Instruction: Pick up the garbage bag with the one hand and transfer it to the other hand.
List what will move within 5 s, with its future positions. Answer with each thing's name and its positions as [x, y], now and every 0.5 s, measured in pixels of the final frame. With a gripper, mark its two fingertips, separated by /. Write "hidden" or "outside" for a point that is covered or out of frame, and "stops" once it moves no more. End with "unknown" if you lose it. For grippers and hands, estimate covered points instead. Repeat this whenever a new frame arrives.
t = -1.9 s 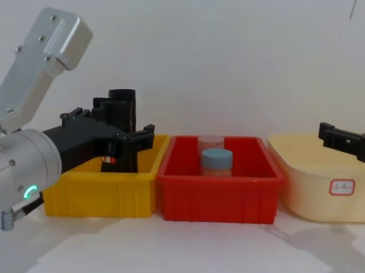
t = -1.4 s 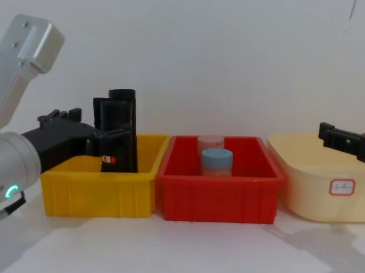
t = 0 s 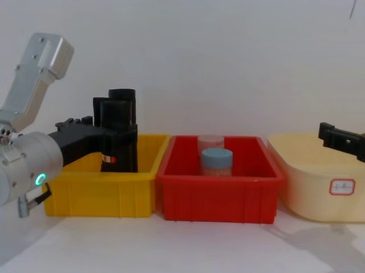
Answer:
black garbage bag roll: [116, 148] [117, 147] [122, 135] [129, 116] [155, 73] [200, 60] [236, 70] [251, 82] [256, 86] stops
robot's left gripper: [92, 119]/[134, 128] [105, 114]/[140, 121] [113, 111]/[135, 114] [120, 81]/[142, 85] [146, 32]/[169, 36] [193, 12]/[216, 17] [237, 28]/[262, 32] [246, 38]/[271, 41] [248, 41]/[273, 45] stops
robot's right gripper: [320, 130]/outside [320, 130]/outside [320, 130]/outside [320, 130]/outside [320, 130]/outside [320, 130]/outside [320, 130]/outside [320, 130]/outside [311, 127]/[362, 116] [277, 126]/[323, 113] [246, 123]/[289, 110]

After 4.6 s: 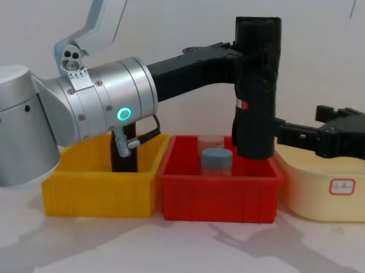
black garbage bag roll: [257, 88] [256, 88] [254, 89] [249, 89] [251, 89] [252, 87] [253, 84] [255, 82] [261, 80] [302, 74] [348, 79]
robot's left gripper: [249, 42]/[274, 46] [249, 42]/[274, 46] [249, 42]/[274, 46] [249, 42]/[274, 46] [249, 42]/[274, 46] [249, 42]/[273, 46] [249, 42]/[274, 46] [248, 42]/[275, 46] [239, 41]/[285, 49] stops
robot's right gripper: [270, 126]/[315, 112] [241, 124]/[285, 110] [221, 130]/[265, 116] [200, 141]/[245, 126] [211, 129]/[253, 118] [219, 115]/[257, 108] [220, 105]/[240, 102] [221, 98]/[240, 95] [226, 96]/[245, 93] [265, 90]/[283, 87] [328, 85]/[348, 81]

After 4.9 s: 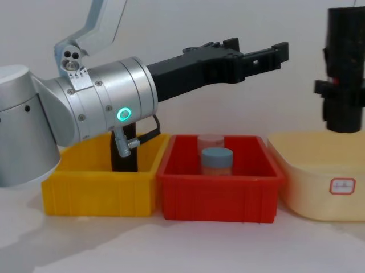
black garbage bag roll: [346, 70] [356, 116] [364, 152] stops
robot's left gripper: [238, 41]/[285, 48] [237, 41]/[284, 48] [194, 41]/[239, 49] [126, 47]/[169, 56] [76, 64]/[119, 72] [67, 78]/[109, 86] [65, 82]/[107, 90] stops
robot's right gripper: [316, 86]/[335, 82] outside [358, 73]/outside [314, 69]/[349, 52] [252, 79]/[285, 64] [212, 100]/[245, 87] [190, 123]/[223, 113] [185, 137]/[218, 127] [191, 144]/[223, 134] [194, 150]/[226, 139] [196, 157]/[228, 145]

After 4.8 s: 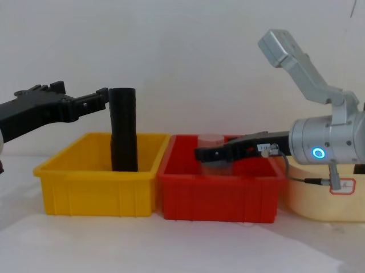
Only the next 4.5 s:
toothpick jar with blue lid: [217, 174] [216, 174] [214, 174] [220, 156] [252, 118] [292, 113] [319, 129] [329, 143] [326, 157] [325, 168]
robot's right gripper: [195, 155]/[227, 143] [197, 159]/[229, 147] [199, 160]/[221, 152] [203, 144]/[224, 136] [239, 95]/[262, 88] [282, 95]/[306, 88] [311, 110]/[336, 103] [323, 124]/[348, 118] [324, 126]/[359, 117] [303, 97]/[341, 86]

